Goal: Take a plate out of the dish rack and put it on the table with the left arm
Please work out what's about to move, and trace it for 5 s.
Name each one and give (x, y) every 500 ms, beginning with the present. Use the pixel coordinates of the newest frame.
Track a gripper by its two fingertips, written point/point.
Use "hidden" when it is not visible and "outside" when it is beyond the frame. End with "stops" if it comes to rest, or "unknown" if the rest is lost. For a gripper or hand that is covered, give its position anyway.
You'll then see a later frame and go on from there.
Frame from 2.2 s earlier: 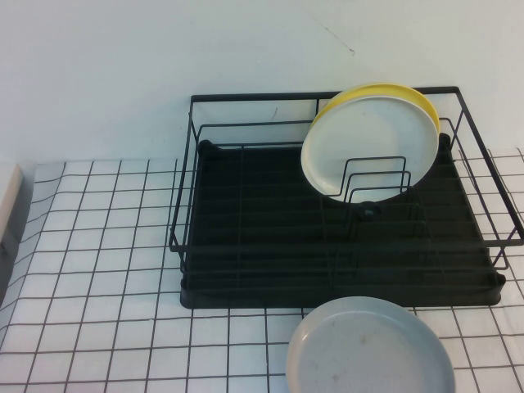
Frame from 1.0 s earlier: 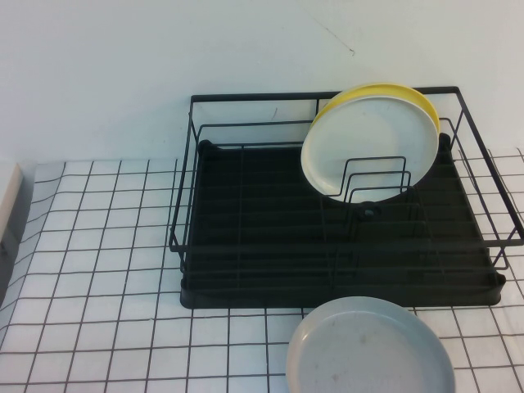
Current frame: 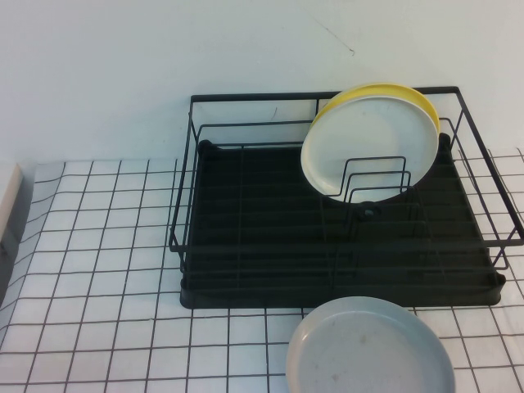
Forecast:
white plate: (369, 149) (369, 149) (369, 149) (369, 149) (369, 149) (369, 149) (369, 149) (363, 132) (376, 85) (431, 38) (397, 249)
robot's left gripper: outside outside outside (48, 146)/(48, 146) (220, 62)/(220, 62) (302, 100)/(320, 131) (316, 113)/(332, 138) (321, 113)/(322, 115) (315, 5)/(315, 6) outside (308, 201)/(309, 202)

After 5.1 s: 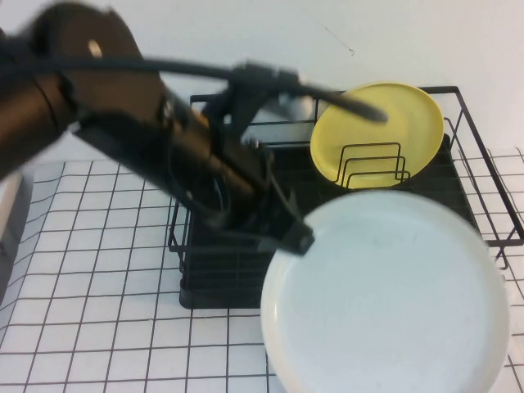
white plate: (386, 305) (363, 338) (368, 352) (371, 360) stops
robot's left gripper: (299, 242)/(300, 243) (289, 309)/(290, 309) (299, 316)/(299, 316) (283, 311)/(316, 325) (290, 219)/(290, 219) (278, 176)/(278, 177) (140, 135)/(140, 135) outside outside outside outside

